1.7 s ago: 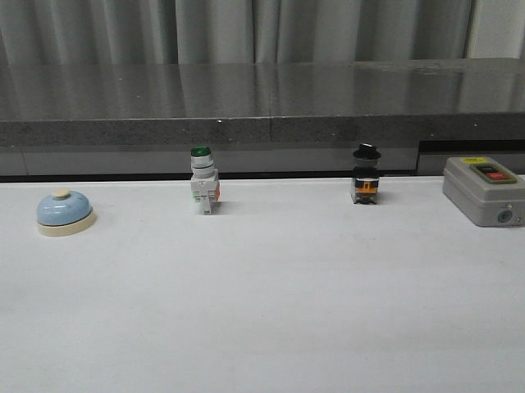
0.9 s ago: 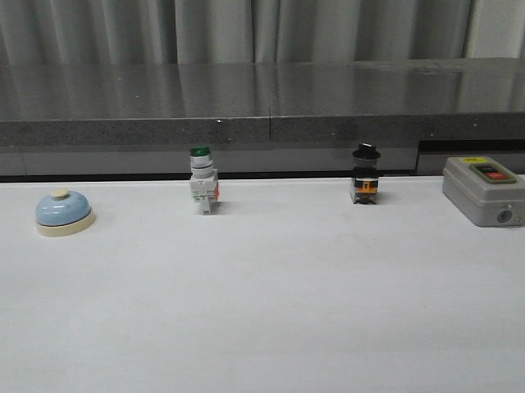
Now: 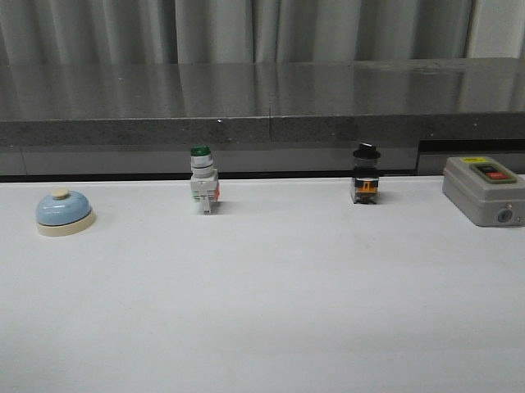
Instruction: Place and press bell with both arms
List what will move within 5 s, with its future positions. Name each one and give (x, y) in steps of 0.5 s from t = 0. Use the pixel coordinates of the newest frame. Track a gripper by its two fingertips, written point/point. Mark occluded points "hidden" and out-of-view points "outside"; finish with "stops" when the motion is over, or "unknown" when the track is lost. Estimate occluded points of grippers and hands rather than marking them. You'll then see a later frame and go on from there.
blue bell with cream base: (65, 213) (65, 213) (65, 213) (65, 213) (65, 213) (65, 213) (65, 213) (65, 213) (64, 213) (70, 151) (165, 138)
left gripper: outside outside outside (6, 97)/(26, 99) (20, 161)/(82, 163) (26, 206)/(95, 207) (28, 218)/(95, 218) (30, 219)/(91, 219) (35, 221)/(86, 221) (43, 158)/(92, 160) (138, 138)/(186, 149)

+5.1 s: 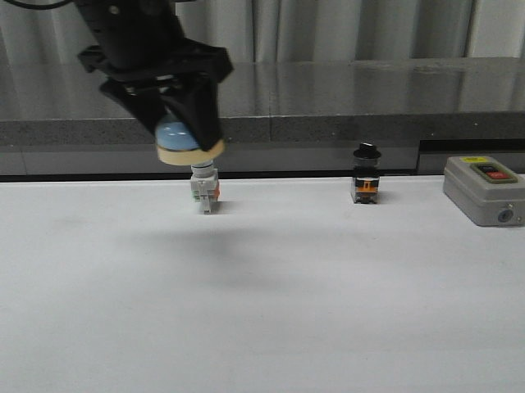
blue bell with cream base: (189, 138) (275, 239) (277, 250) (279, 256) stops
left gripper: (161, 138)/(209, 151) (249, 235)/(293, 256) (243, 245)/(303, 274) (243, 212)/(317, 237) (201, 104)/(281, 111) (78, 28)/(127, 24) (0, 20)/(7, 17) outside outside outside outside

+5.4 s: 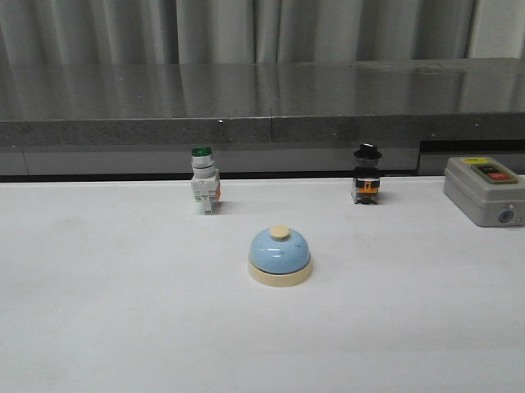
right gripper: outside outside outside outside outside outside outside outside (370, 160)/(377, 165) (287, 205)/(293, 209) (277, 218)/(283, 222)

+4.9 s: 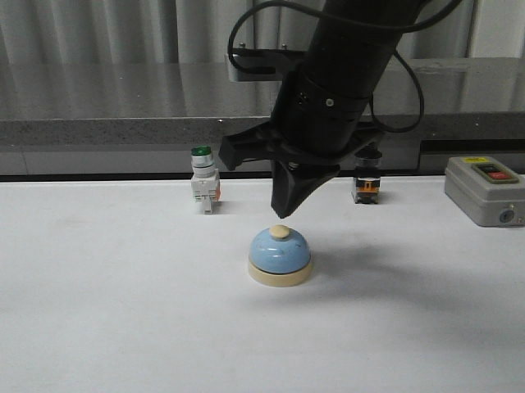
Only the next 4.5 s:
right gripper: (277, 214)/(283, 219) (278, 227)/(284, 231) (302, 164)/(308, 168) (336, 79)/(343, 84) outside outside outside outside outside outside

